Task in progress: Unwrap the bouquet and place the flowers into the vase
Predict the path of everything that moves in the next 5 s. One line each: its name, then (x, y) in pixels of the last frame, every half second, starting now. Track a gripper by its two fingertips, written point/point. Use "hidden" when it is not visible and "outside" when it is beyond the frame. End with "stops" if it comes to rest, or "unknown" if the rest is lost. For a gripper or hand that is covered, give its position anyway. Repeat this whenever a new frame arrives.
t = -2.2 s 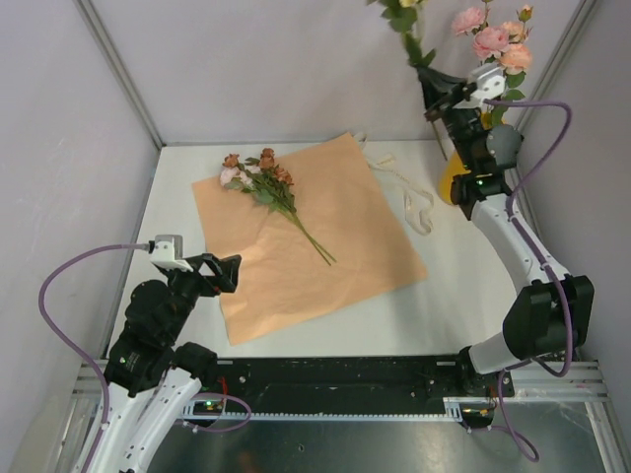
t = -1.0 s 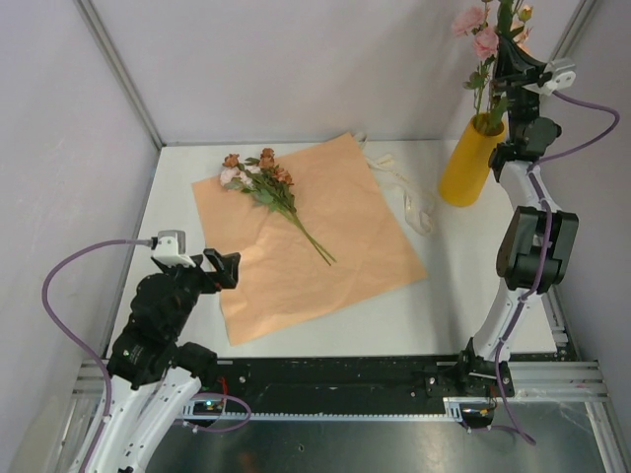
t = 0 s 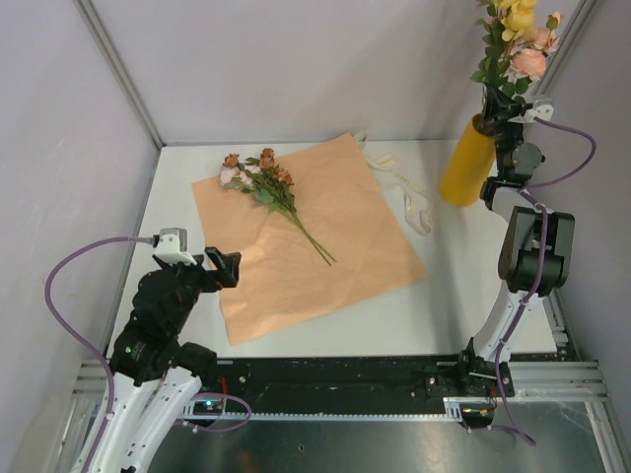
yellow flower stem: (505, 53) (500, 63) (496, 76) (498, 90) stops
robot's left gripper: (204, 255)/(238, 252) (205, 255)/(238, 253) (205, 255)/(238, 253) (204, 255)/(238, 253) (206, 255)/(240, 254) (206, 255)/(240, 253) (206, 256)/(239, 253) (206, 256)/(239, 254) (205, 256)/(239, 254) (205, 256)/(239, 254) (231, 255)/(260, 246)
robot's right gripper: (494, 86)/(494, 86) (491, 98)/(501, 98) (495, 105)/(511, 107) (491, 140)/(505, 145) (487, 151)/(506, 160) (390, 211)/(406, 212) (324, 244)/(334, 241) (308, 250)/(316, 248) (311, 251)/(319, 249) (313, 250)/(313, 250) (303, 238)/(303, 238)

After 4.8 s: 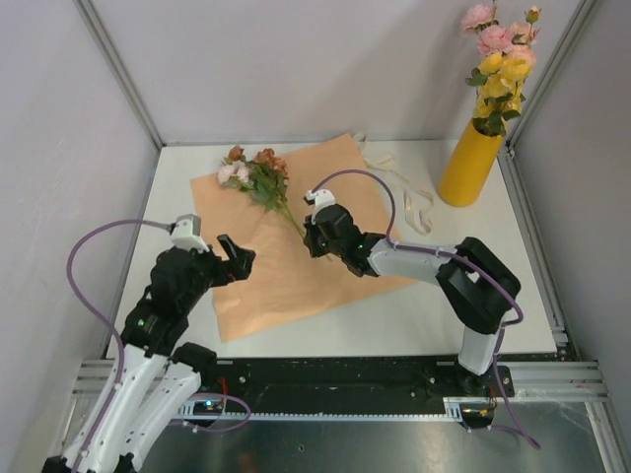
brown rose stem: (272, 190) (266, 190) (263, 189) (264, 180) (263, 164) (270, 180) (276, 182) (281, 174) (368, 92) (501, 60) (526, 52)
robot's left gripper: (222, 257)/(252, 252) (258, 237)/(279, 225) (279, 223)/(285, 219) (282, 223)/(283, 222) (275, 219)/(275, 219) (267, 244)/(267, 244) (276, 257)/(276, 257) (263, 260)/(282, 264) (246, 263)/(274, 269) (241, 263)/(270, 269) (240, 263)/(268, 268)
robot's right gripper: (306, 240)/(306, 240) (297, 252)/(297, 252) (292, 252)/(292, 252) (287, 256)/(287, 256) (286, 248)/(299, 243) (287, 231)/(303, 226) (265, 228)/(276, 227) (273, 224)/(273, 224) (356, 137)/(356, 137) (498, 70)/(498, 70) (512, 66)/(512, 66)

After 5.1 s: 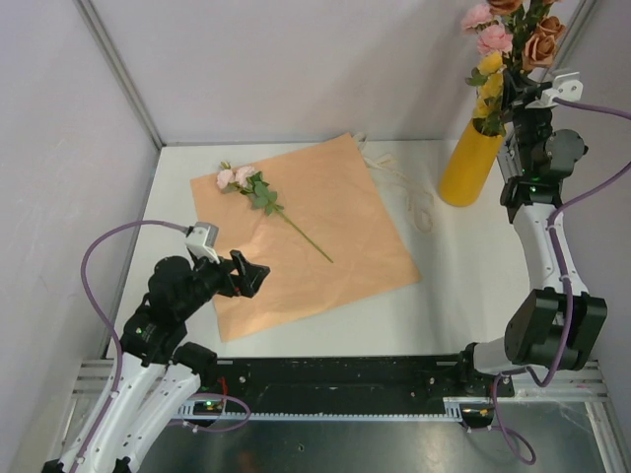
yellow flower stem: (495, 94) (499, 93) (503, 92) (508, 91) (510, 91) (503, 93) stops
brown rose stem: (523, 51) (509, 55) (496, 60) (484, 66) (475, 77) (461, 80) (461, 77) (462, 78) (466, 81) stops
robot's left gripper: (239, 262)/(268, 268) (237, 262)/(266, 267) (236, 262)/(265, 267) (236, 262)/(265, 267) (235, 262)/(264, 267) (235, 262)/(264, 267) (233, 261)/(263, 266) (231, 261)/(261, 265) (220, 253)/(253, 253) (221, 233)/(254, 222) (210, 244)/(243, 237)
robot's right gripper: (510, 68)/(510, 68) (495, 72)/(495, 72) (482, 90)/(482, 90) (484, 105)/(484, 105) (469, 125)/(480, 125) (451, 125)/(478, 124) (453, 108)/(472, 106) (462, 86)/(481, 84) (469, 109)/(484, 109) (426, 141)/(449, 138) (331, 215)/(345, 211)

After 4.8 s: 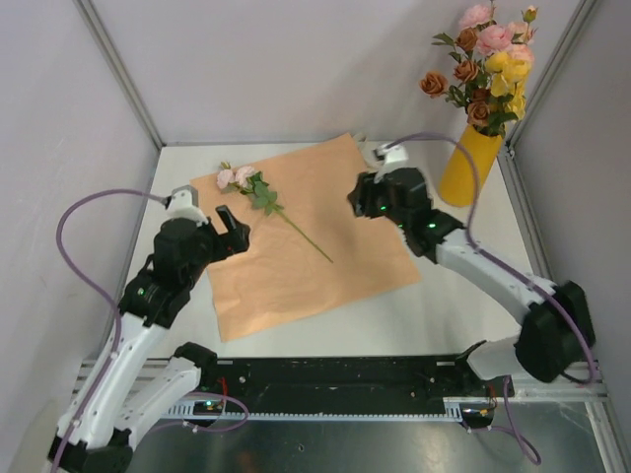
pale pink flower stem: (266, 202) (266, 202) (266, 202) (266, 202) (268, 201) (275, 196) (273, 201) (274, 204) (275, 207) (279, 208) (290, 205)
robot's left gripper: (213, 236)/(247, 227) (211, 257)/(243, 255) (215, 259)/(247, 259) (215, 259)/(247, 259) (222, 260)/(254, 257) (227, 261)/(257, 253) (247, 245)/(271, 235) (278, 235)/(280, 235) (282, 245)/(282, 245) (292, 264)/(292, 264) (294, 270)/(294, 270)
robot's right gripper: (350, 196)/(366, 192) (310, 230)/(322, 227) (293, 236)/(304, 231) (298, 235)/(308, 229) (303, 232)/(304, 231) (303, 228)/(303, 228) (298, 245)/(298, 245) (280, 264)/(280, 264) (286, 259)/(303, 253) (293, 243)/(309, 238) (278, 242)/(281, 242)

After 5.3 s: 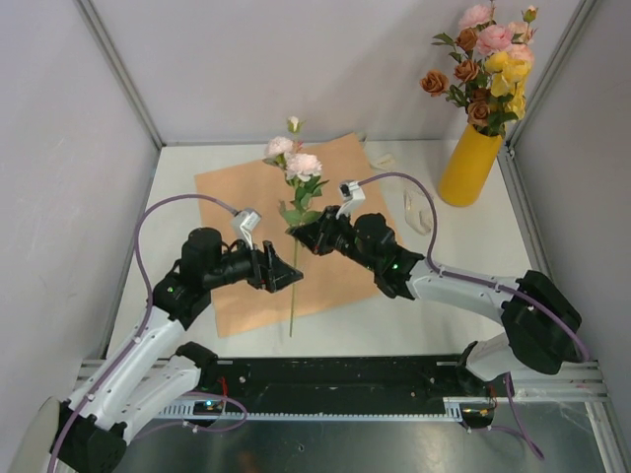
pale pink flower stem: (297, 203) (388, 143) (482, 82) (567, 64) (570, 62) (572, 60) (563, 58) (545, 56) (528, 54) (512, 53) (502, 59)
robot's left gripper: (284, 266)/(302, 274) (265, 264)/(290, 273) (246, 264)/(274, 271) (242, 264)/(272, 270) stops
robot's right gripper: (293, 230)/(293, 230) (350, 179)/(350, 179) (458, 114)/(458, 114) (552, 82)/(552, 82) (550, 77)/(550, 77) (555, 64)/(555, 64) (544, 69)/(544, 69) (532, 72)/(532, 72) (510, 61)/(510, 61) (505, 64)/(505, 64) (489, 89)/(489, 89)

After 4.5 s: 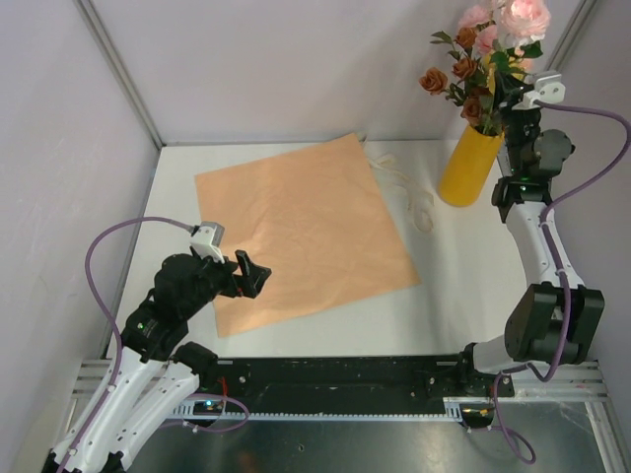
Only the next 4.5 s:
yellow flower stem: (497, 91) (509, 87) (514, 83) stops
pale pink flower stem: (511, 53) (502, 59) (506, 62) (501, 79) (496, 90) (494, 91) (494, 92) (494, 95) (495, 98) (496, 100)
robot's left gripper: (239, 264)/(269, 269) (239, 264)/(269, 269) (239, 264)/(269, 269) (239, 264)/(269, 269) (238, 264)/(268, 269) (238, 264)/(268, 269) (238, 264)/(268, 269) (238, 263)/(268, 268) (227, 247)/(259, 250) (218, 246)/(250, 250)
robot's right gripper: (502, 69)/(502, 69) (489, 89)/(489, 89) (497, 92)/(497, 92) (484, 125)/(484, 125) (481, 116)/(503, 118) (499, 88)/(524, 92) (496, 90)/(518, 97) (495, 101)/(523, 110) (416, 156)/(455, 152) (388, 236)/(416, 234)

